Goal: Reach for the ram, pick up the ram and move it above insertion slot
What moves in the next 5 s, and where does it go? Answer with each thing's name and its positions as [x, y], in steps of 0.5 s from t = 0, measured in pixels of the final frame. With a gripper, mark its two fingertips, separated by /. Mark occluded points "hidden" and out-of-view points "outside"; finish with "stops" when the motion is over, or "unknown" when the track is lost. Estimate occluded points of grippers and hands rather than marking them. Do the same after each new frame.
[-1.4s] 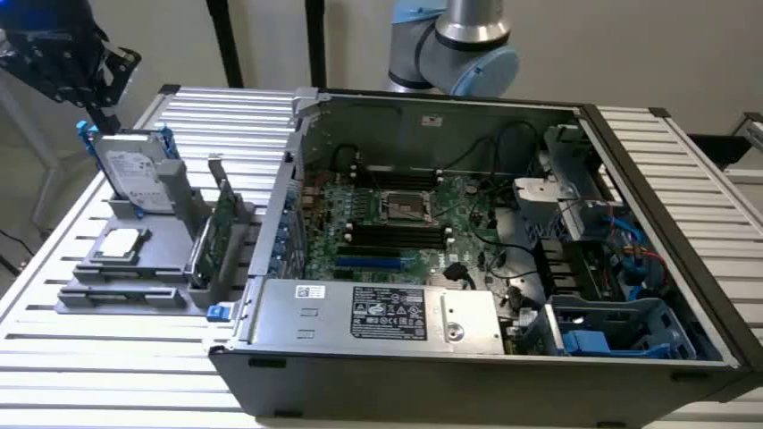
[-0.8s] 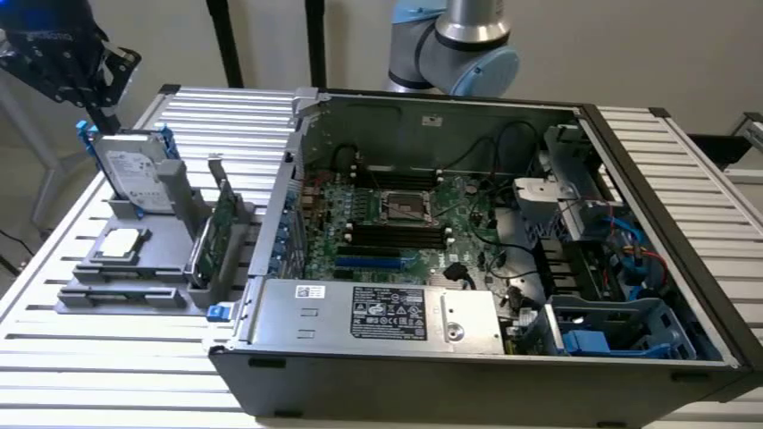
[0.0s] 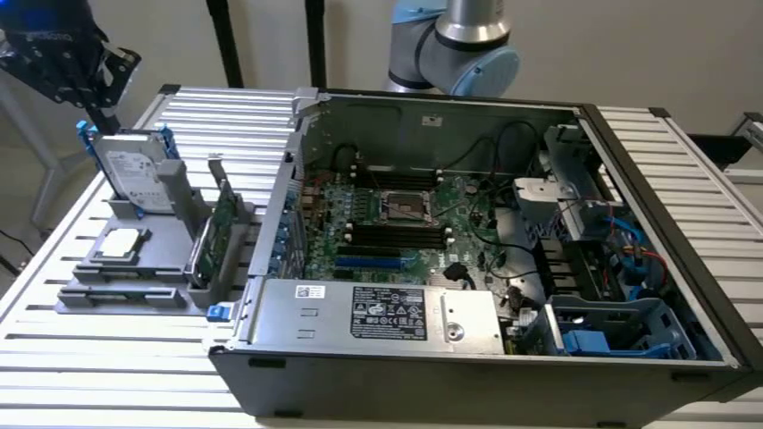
gripper: [113, 131]/[113, 131] [108, 139]/[108, 138] [99, 151]/[98, 151] [89, 166]/[89, 166] [79, 183]/[78, 183] [73, 196]/[73, 196] stops

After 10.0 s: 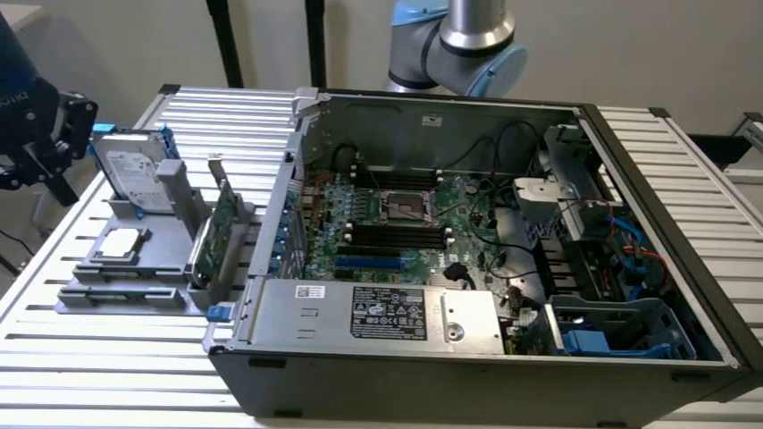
gripper: [70, 202]/[70, 202] [70, 203]/[70, 203] [70, 203]/[70, 204] [71, 205]/[70, 205] [72, 206]/[71, 207] [72, 208]/[72, 208] [73, 210]/[73, 210] [74, 212]/[74, 212] [75, 211]/[74, 213] [80, 206]/[70, 221] [85, 209]/[73, 229]

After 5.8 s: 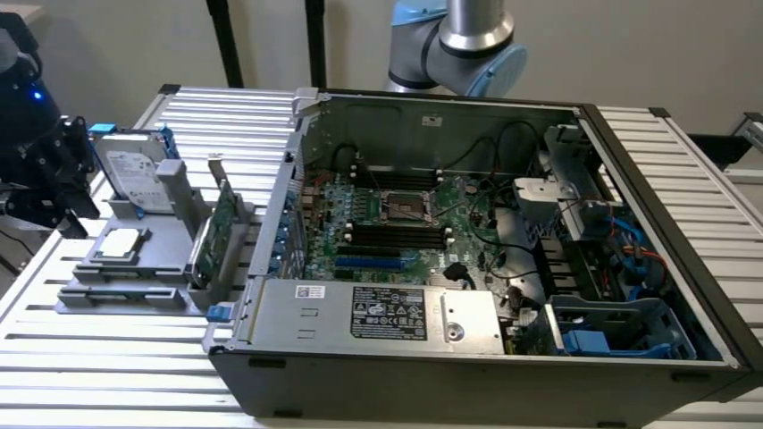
gripper: [91, 219]/[80, 239] [94, 225]/[84, 244] [97, 232]/[86, 252] [98, 240]/[88, 259] [100, 247]/[90, 267] [102, 253]/[92, 273] [104, 260]/[94, 279] [106, 265]/[97, 285] [109, 270]/[100, 290] [113, 274]/[104, 294] [116, 279]/[107, 298]

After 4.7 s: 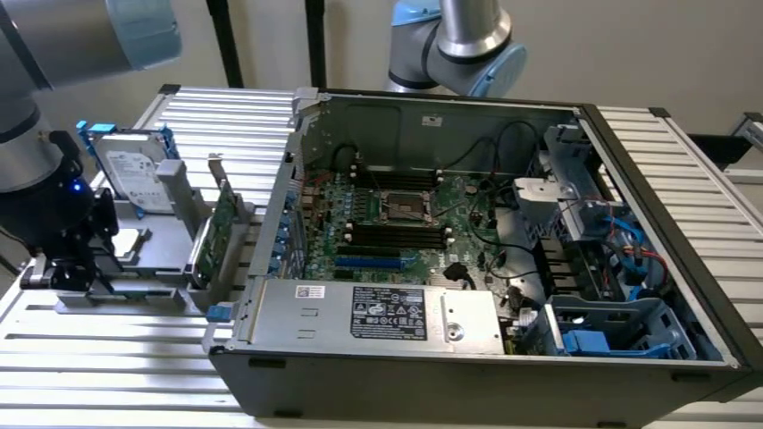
gripper: [114, 276]/[105, 296] [117, 280]/[108, 300] [120, 284]/[112, 304] [123, 288]/[115, 307] [126, 288]/[118, 308] [128, 288]/[121, 307] [128, 289]/[121, 308] [127, 292]/[122, 305] stops

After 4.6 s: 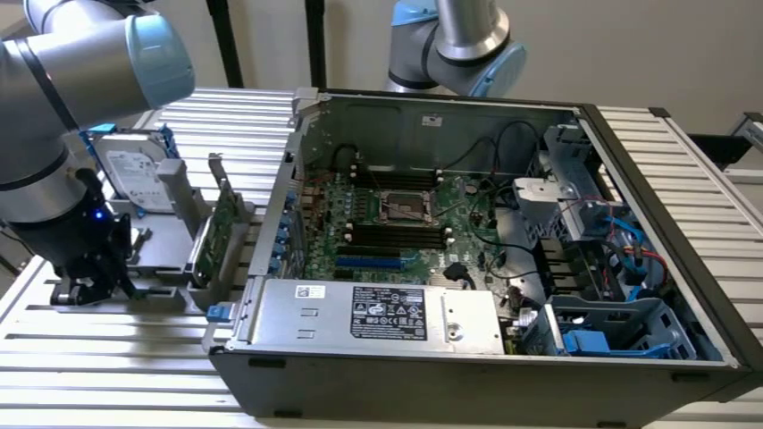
green RAM stick: [119, 296] [116, 292] [112, 288] [108, 284] [105, 276] [101, 265] [98, 253] [95, 241] [93, 228] [99, 212] [105, 195]
gripper: [126, 297]/[124, 300] [126, 297]/[125, 300] [125, 296]/[124, 299] [120, 289]/[119, 292] [112, 279]/[111, 282] [105, 268]/[104, 270] [99, 256]/[98, 259] [97, 243]/[95, 246] [100, 229]/[98, 232] [107, 214]/[105, 217] [114, 198]/[113, 201]

